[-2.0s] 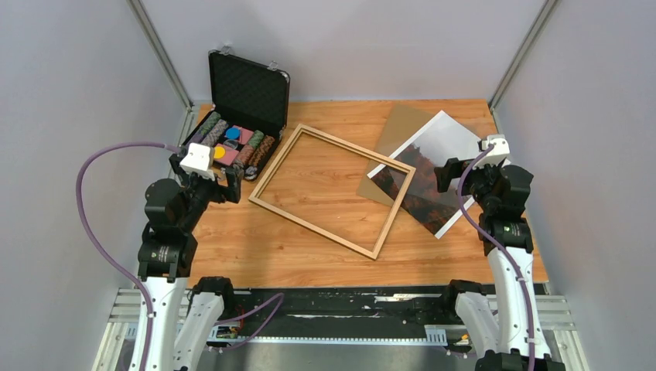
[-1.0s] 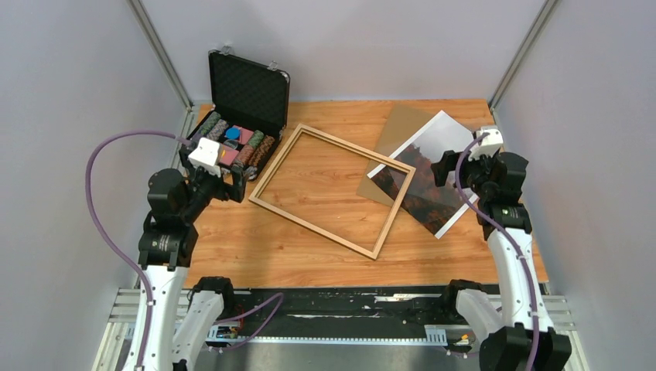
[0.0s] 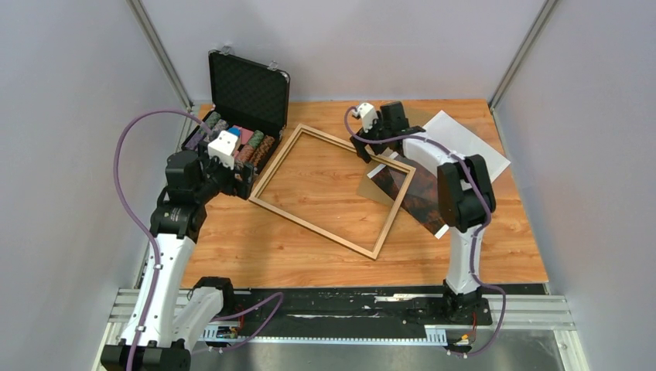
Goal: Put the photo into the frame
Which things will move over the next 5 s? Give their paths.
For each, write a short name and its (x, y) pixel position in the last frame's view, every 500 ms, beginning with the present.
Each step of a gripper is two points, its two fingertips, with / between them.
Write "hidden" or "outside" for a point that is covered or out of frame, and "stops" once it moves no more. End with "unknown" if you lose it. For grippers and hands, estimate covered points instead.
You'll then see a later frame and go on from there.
wooden picture frame: (335, 187) (332, 189) (333, 186) (343, 176) (352, 164) (350, 169) (332, 174) (321, 173) stops
robot's left gripper: (228, 161)/(256, 175) (229, 161)/(257, 174) (233, 163)/(260, 176) (235, 162)/(262, 174) (235, 160)/(262, 172) (236, 157)/(263, 169) (242, 157)/(268, 169) (254, 155)/(278, 169) (294, 162)/(313, 180) (326, 144)/(345, 158) (327, 151)/(347, 163)
robot's right gripper: (361, 154)/(377, 139) (358, 156)/(363, 151) (365, 152)/(367, 150) (379, 148)/(382, 146) (401, 154)/(405, 154) (398, 171)/(401, 172) (371, 180)/(381, 181) (355, 183)/(369, 184) (380, 171)/(403, 166) (413, 180)/(436, 177) (405, 160)/(426, 157)

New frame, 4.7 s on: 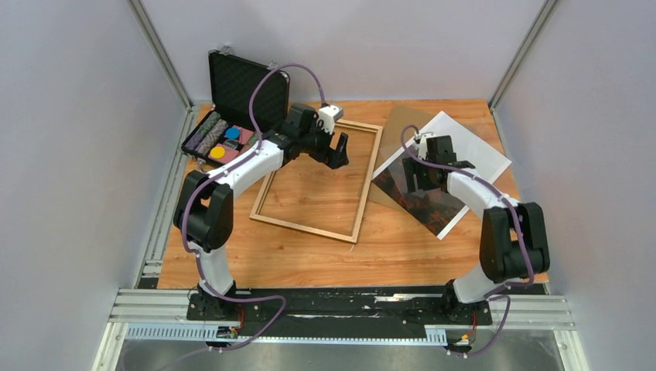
autumn forest photo: (441, 171) (441, 171) (441, 171) (442, 175) (445, 181) (448, 187) stops
robot's left gripper: (329, 150)/(348, 162) (321, 157)/(341, 169) (316, 157)/(336, 172) (315, 155)/(335, 170) (321, 153)/(340, 167) (354, 153)/(372, 163) (387, 168)/(404, 178) (392, 179)/(410, 190) stops
robot's right gripper: (410, 186)/(432, 182) (400, 141)/(420, 137) (397, 139)/(415, 136) (400, 155)/(418, 150) (400, 175)/(417, 170) (415, 170)/(439, 166) (470, 191)/(500, 199) (494, 211)/(517, 227) (488, 214)/(505, 231) (484, 209)/(497, 224) (478, 199)/(487, 211)

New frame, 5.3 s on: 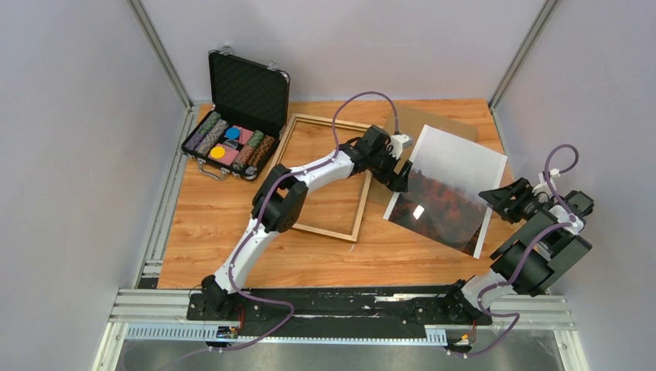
clear plastic pane: (453, 188) (451, 188) (450, 187) (454, 178) (455, 162) (428, 163) (406, 160) (397, 160) (395, 163) stops
robot's left gripper: (393, 180)/(408, 193) (393, 181)/(407, 194) (393, 186)/(407, 199) (387, 189)/(402, 200) (352, 141)/(370, 151) (279, 156)/(301, 161) (254, 167)/(275, 173) (259, 171)/(273, 175) (264, 176)/(274, 179) (267, 181)/(272, 182) (271, 189)/(274, 189)
robot's right gripper: (480, 192)/(487, 201) (478, 189)/(483, 195) (468, 187)/(470, 189) (475, 180)/(475, 180) (481, 161)/(482, 161) (456, 150)/(456, 151) (425, 142)/(425, 143) (421, 144)/(421, 144) (420, 149)/(420, 149) stops

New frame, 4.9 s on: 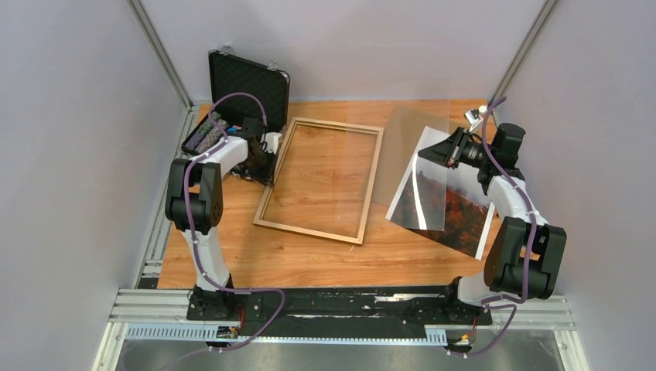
wooden picture frame: (323, 177) (328, 194) (331, 195) (336, 191) stops
clear plastic pane: (394, 165) (392, 166) (391, 166) (391, 165) (386, 167) (369, 176) (351, 185) (344, 188) stops
robot's left gripper: (270, 185)/(273, 186) (272, 200)/(276, 200) (275, 201)/(279, 201) (281, 201)/(285, 200) (288, 207)/(305, 202) (273, 186)/(295, 184) (265, 176)/(288, 177) stops
robot's right gripper: (419, 151)/(419, 151) (418, 153)/(418, 153) (416, 157)/(416, 157) (416, 156)/(416, 156) (412, 156)/(412, 157) (399, 167)/(399, 167) (378, 171)/(379, 172) (372, 173)/(372, 173) stops

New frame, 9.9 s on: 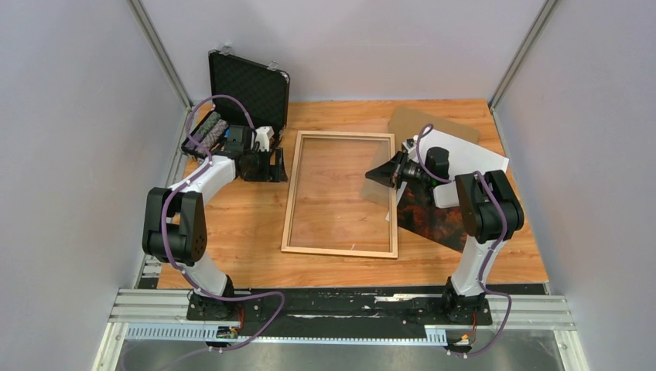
robot's left gripper: (265, 179)/(286, 179) (265, 179)/(286, 179) (267, 183)/(287, 183) (274, 191)/(293, 190) (284, 196)/(297, 194) stops

